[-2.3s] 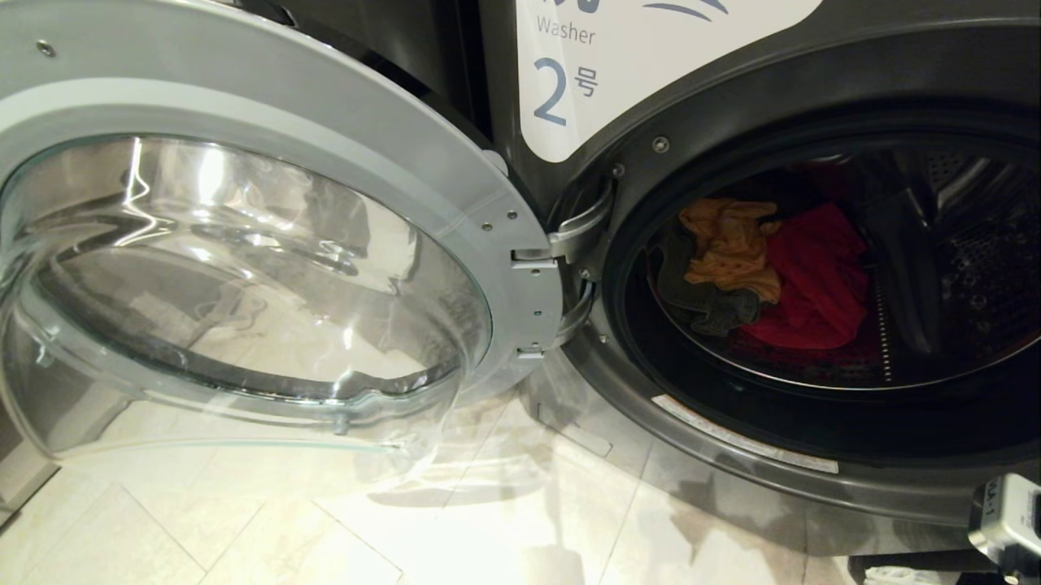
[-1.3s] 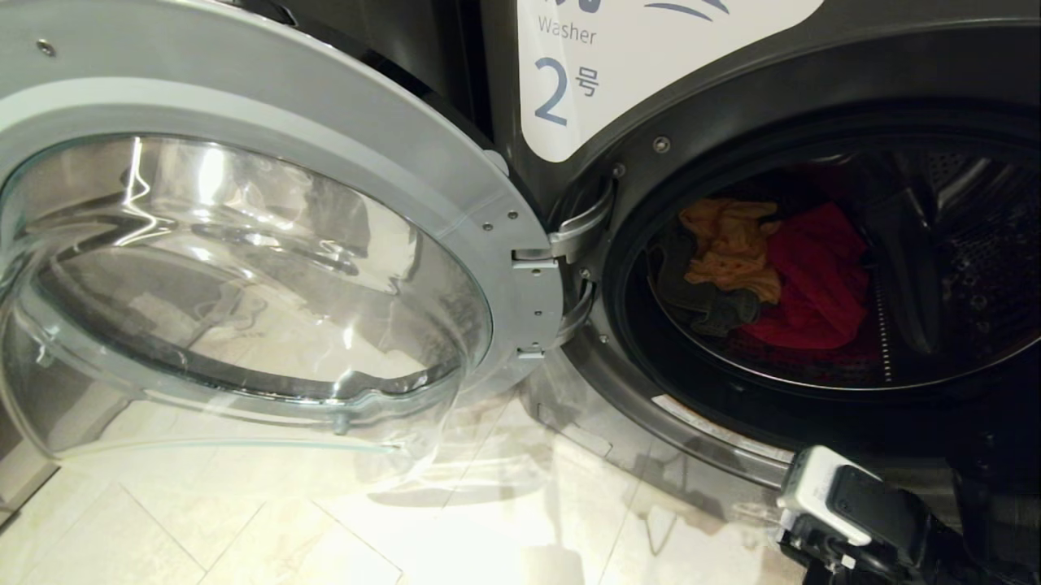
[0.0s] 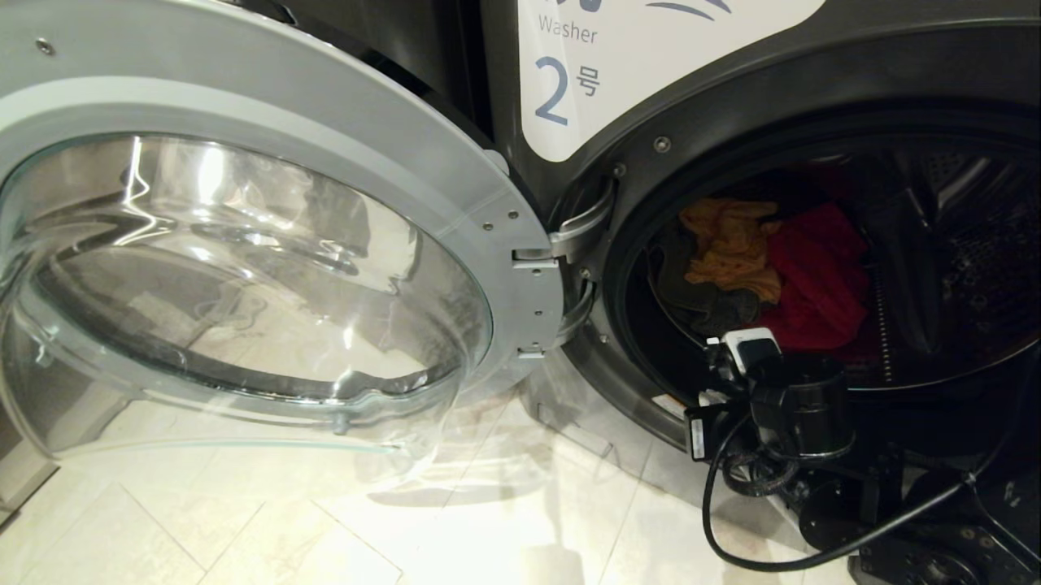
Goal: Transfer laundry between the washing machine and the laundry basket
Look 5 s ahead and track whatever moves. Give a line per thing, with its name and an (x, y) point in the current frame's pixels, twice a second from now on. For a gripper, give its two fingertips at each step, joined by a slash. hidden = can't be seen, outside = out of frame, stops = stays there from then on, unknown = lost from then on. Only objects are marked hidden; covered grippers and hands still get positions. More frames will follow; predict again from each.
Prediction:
robot gripper: (709, 364)/(721, 351) (728, 306)/(741, 297) (734, 283)/(750, 275) (734, 273)/(754, 265) (726, 268)/(756, 258) (716, 270)/(752, 255) (707, 274)/(745, 255) (702, 284)/(740, 265) (700, 295)/(738, 276) (703, 298)/(730, 283) (706, 300)/(723, 289)

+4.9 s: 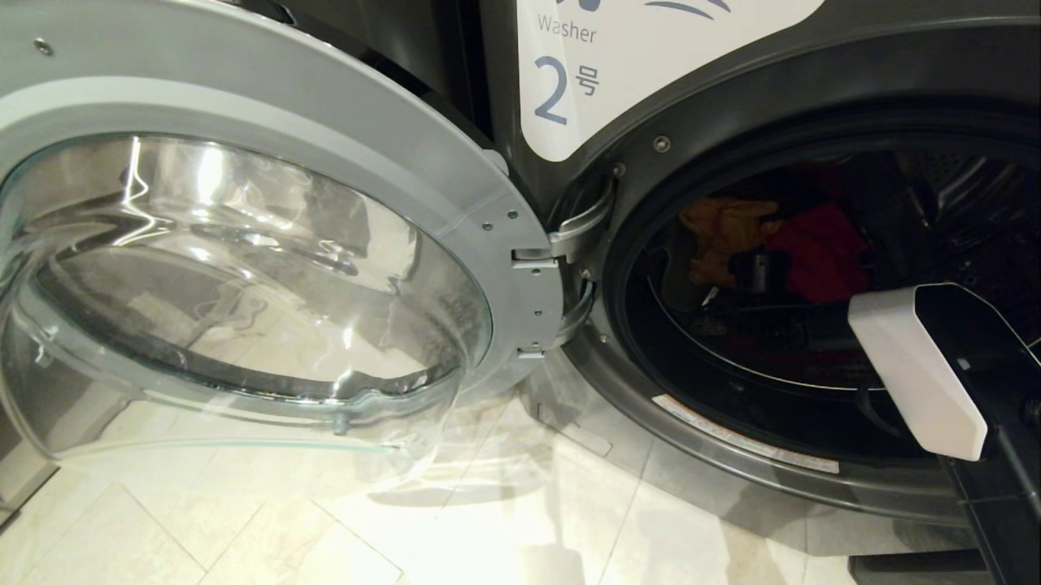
grey denim shorts: (699, 289) (699, 289) (698, 285) (698, 278) (699, 274) (705, 285) (714, 305) (724, 324) (731, 354) (738, 387) (756, 407)
orange garment: (730, 247) (730, 247) (730, 245) (729, 244) (730, 244) (741, 257) (759, 279) (777, 301) (784, 314) (788, 325) (785, 326)
red garment: (810, 281) (810, 281) (810, 281) (808, 289) (802, 306) (798, 315) stops
robot gripper: (706, 301)/(724, 289) (707, 295)/(719, 288) (710, 282)/(720, 277) (712, 275)/(722, 269) (706, 279)/(716, 273) (718, 296)/(728, 289) (744, 318)/(753, 311) (771, 340)/(779, 332) (789, 370)/(796, 361) (805, 401)/(811, 391) (831, 396)/(838, 386)

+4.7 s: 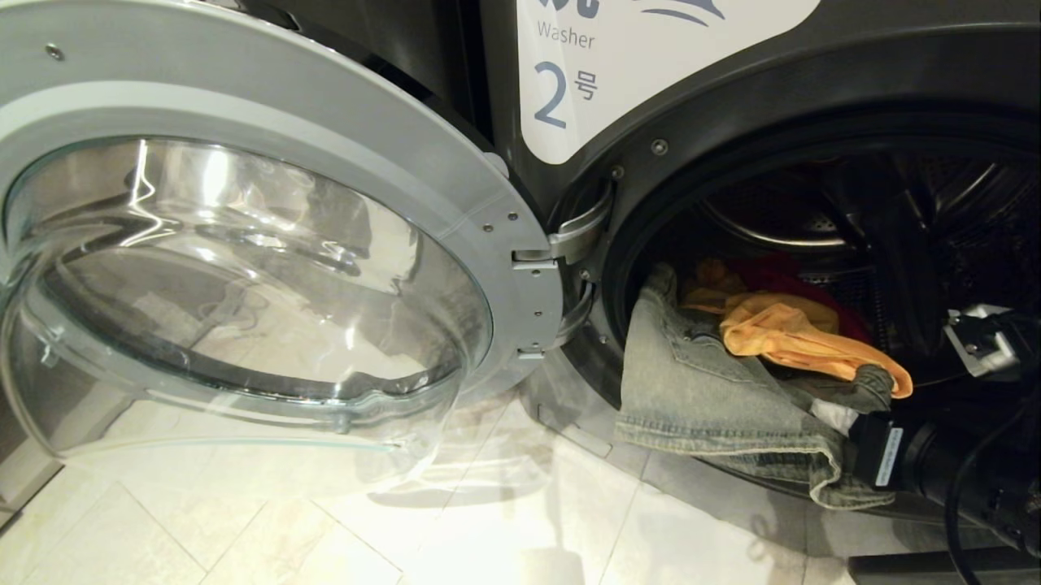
grey denim shorts: (740, 398) (764, 411) (789, 424) (787, 321) (796, 317) (839, 407) (890, 455) (944, 451) (974, 460) (968, 491) (963, 523)
orange garment: (789, 328) (784, 324) (778, 321) hidden hidden (737, 310) stops
robot gripper: (810, 411)/(817, 401) (842, 388)/(849, 379) (874, 365)/(881, 356) (867, 203)/(875, 193) (884, 199)/(892, 190) (928, 291)/(937, 280) outside outside outside outside outside

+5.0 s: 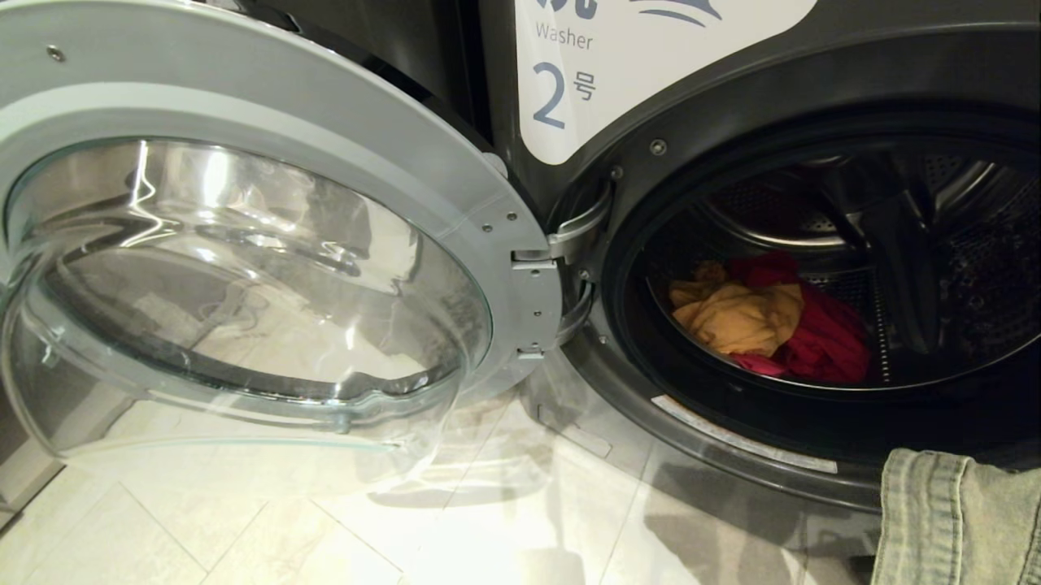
grey denim shorts: (963, 523) (983, 519) (989, 522) (972, 519) (937, 512) (902, 505) (872, 501) (829, 482) (796, 458) (719, 462) (686, 466)
orange garment: (737, 310) (680, 304) (537, 295) (402, 312) (314, 346) (226, 380) (208, 387) stops
red garment: (799, 322) (746, 310) (603, 288) (466, 295) (374, 327) (282, 358) (263, 364) stops
robot gripper: outside outside outside outside outside outside (1017, 445)/(1023, 435) (929, 404)/(935, 396) (861, 374)/(867, 365) (816, 357)/(823, 338) (839, 390)/(883, 357)

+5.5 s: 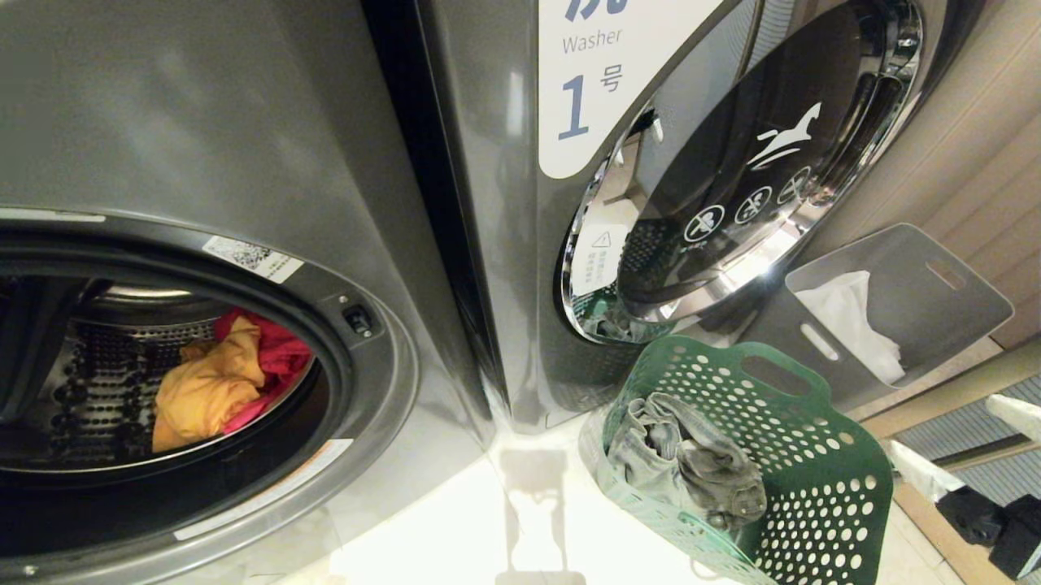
grey denim shorts: (686, 466) (686, 466) (687, 467) (696, 470) (800, 512) (859, 539) hidden hidden hidden hidden hidden
orange garment: (208, 387) (208, 387) (209, 387) (221, 381) (367, 325) (517, 298) (630, 298) (692, 307) (729, 312) stops
red garment: (263, 364) (263, 364) (264, 364) (277, 358) (430, 301) (582, 287) (695, 297) (757, 312) (794, 322) stops
robot gripper: (891, 444)/(987, 398) (880, 462)/(965, 403) (883, 426)/(904, 409) (885, 429)/(893, 421) (883, 432)/(889, 424) (882, 434)/(888, 426) (876, 448)/(883, 438) (862, 474)/(869, 464) (836, 493)/(842, 483) (771, 462)/(777, 453) (703, 396)/(710, 386)

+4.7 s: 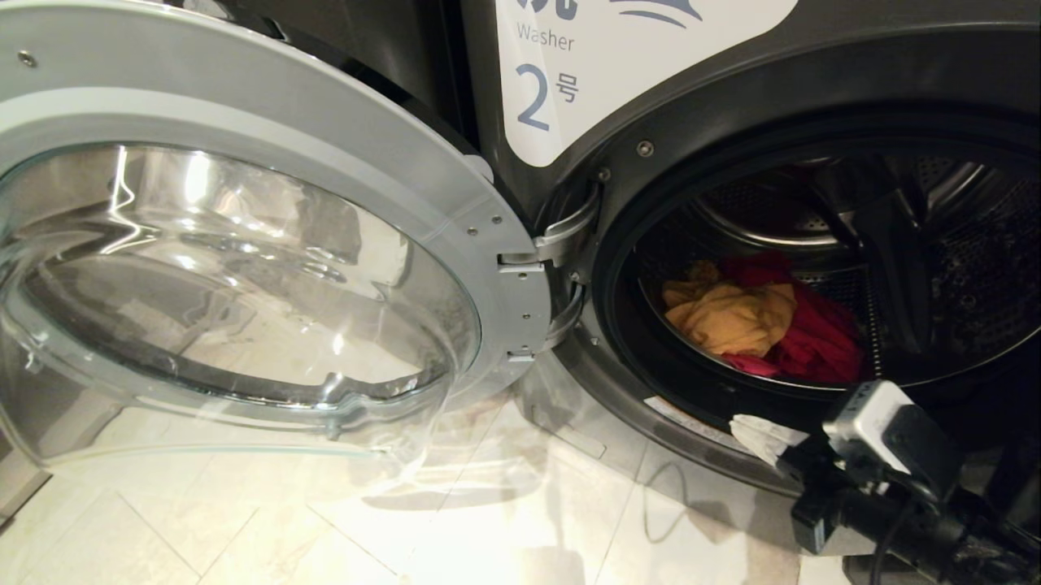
robot gripper: (730, 427)/(737, 418) (679, 368)/(687, 358) (679, 343)/(691, 333) (695, 322)/(714, 309) (709, 314)/(743, 297) (719, 307)/(758, 290) (726, 311)/(767, 294) (729, 324)/(770, 306) (715, 327)/(755, 308) (702, 326)/(739, 307) (698, 320)/(723, 306)

